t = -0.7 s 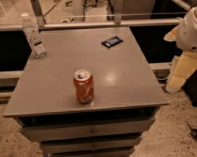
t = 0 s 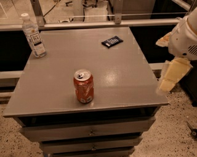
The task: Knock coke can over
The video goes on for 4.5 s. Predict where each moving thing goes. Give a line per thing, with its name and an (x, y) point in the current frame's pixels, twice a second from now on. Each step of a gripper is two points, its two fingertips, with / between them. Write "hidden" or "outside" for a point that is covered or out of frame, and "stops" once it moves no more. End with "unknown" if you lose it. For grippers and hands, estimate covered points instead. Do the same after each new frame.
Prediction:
red coke can: (84, 86) (84, 86) (84, 86) (84, 86) (84, 86) (82, 85) (78, 79) (71, 67) (69, 65) (68, 65)
robot gripper: (159, 93)/(157, 44) (135, 96)/(134, 49) (111, 99)/(111, 55) (98, 105)/(98, 61) (87, 106)/(88, 62) (77, 100)/(82, 59) (73, 90)/(79, 52) (69, 62)/(82, 32) (76, 54)/(89, 25) (83, 53)/(94, 23)

